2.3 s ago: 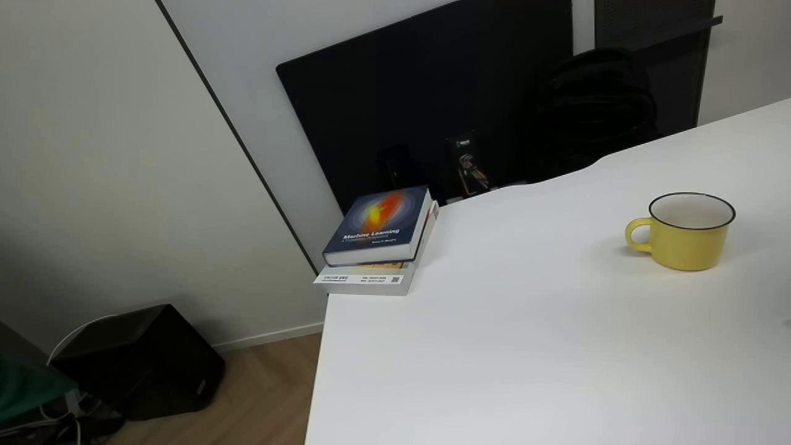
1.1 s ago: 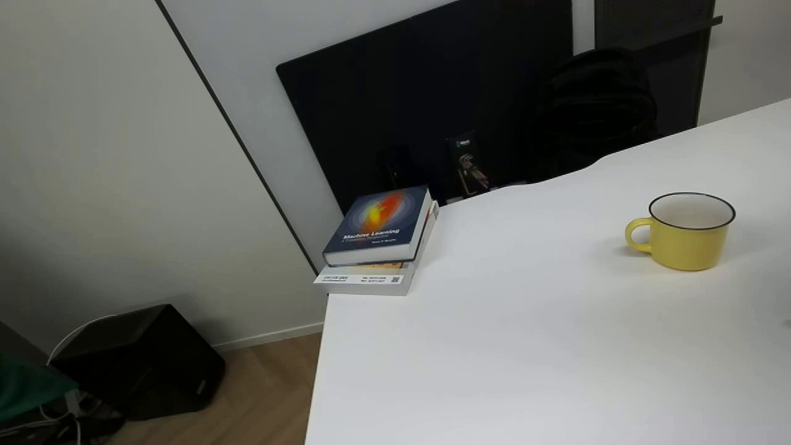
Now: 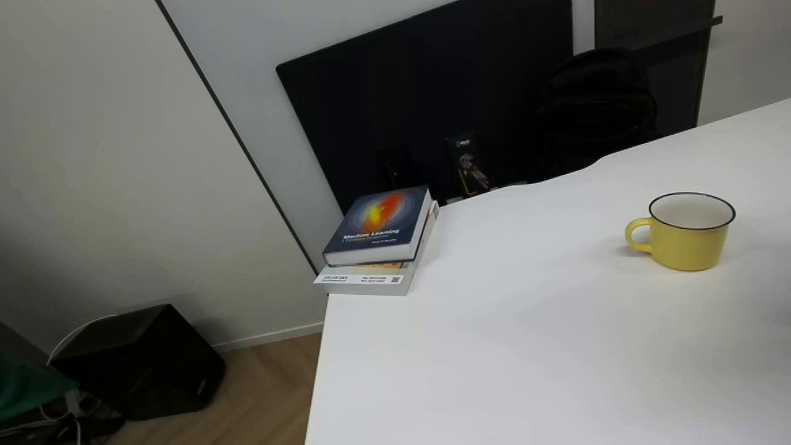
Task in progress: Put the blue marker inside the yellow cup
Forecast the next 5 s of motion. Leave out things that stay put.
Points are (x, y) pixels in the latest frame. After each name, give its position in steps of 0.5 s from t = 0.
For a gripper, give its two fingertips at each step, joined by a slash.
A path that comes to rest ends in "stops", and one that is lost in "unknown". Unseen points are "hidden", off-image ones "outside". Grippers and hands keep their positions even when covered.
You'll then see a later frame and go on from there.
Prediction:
blue-capped marker: hidden hidden hidden hidden hidden hidden hidden hidden hidden (783, 121) (726, 127)
gripper: outside outside outside outside outside outside outside outside outside (761, 94)/(747, 99) (702, 94)/(689, 99)

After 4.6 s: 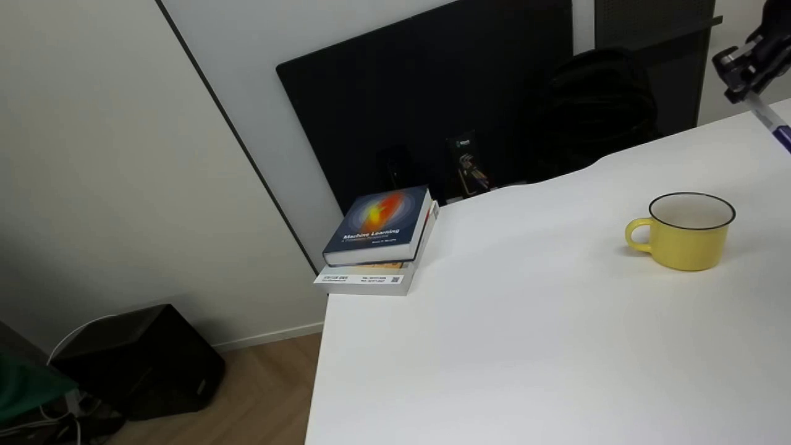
blue-capped marker: (774, 124) (715, 128) (672, 161) (656, 187) (660, 192) hidden hidden hidden hidden hidden (720, 230)
yellow cup: (686, 231) (686, 231) (686, 231) (686, 231) (686, 231) (686, 231) (686, 231) (691, 237) (707, 243) (718, 247) (718, 247)
gripper: (747, 91)/(734, 96) (693, 98)/(681, 102) (656, 131)/(645, 135) (639, 159)/(629, 163) (645, 162)/(635, 166) (661, 162)/(650, 165) (674, 160)/(662, 164) (682, 167)/(670, 171) (699, 181)/(686, 185) (731, 192)/(697, 203) (765, 184)/(695, 207)

